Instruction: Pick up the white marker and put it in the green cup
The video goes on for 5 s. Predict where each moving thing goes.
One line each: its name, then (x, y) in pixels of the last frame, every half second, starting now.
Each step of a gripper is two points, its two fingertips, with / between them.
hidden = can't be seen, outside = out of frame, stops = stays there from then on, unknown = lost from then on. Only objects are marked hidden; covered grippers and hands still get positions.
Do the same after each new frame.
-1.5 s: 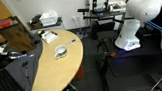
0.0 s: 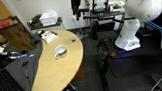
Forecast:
white marker with blue cap: (71, 42) (71, 42) (71, 42) (71, 42) (71, 42) (71, 42) (71, 42) (70, 42) (67, 42) (66, 41) (65, 40)
gripper: (74, 15)/(77, 20) (68, 28)/(73, 31) (67, 32)/(71, 36) (67, 33)/(71, 36) (69, 36)/(73, 38) (67, 39)/(71, 42) (69, 42)/(71, 44) (68, 42)/(69, 43) (66, 43)/(67, 43) stops

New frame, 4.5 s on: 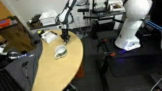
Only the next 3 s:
white marker with blue cap: (66, 41) (65, 41) (63, 40) (61, 39) (61, 44) (61, 48) (61, 52)
gripper: (65, 43)/(67, 43) (65, 43)/(67, 43) (63, 40)/(64, 40) (60, 42)/(62, 41) (59, 46)/(61, 45) (58, 48)/(60, 48) (52, 47)/(60, 46)

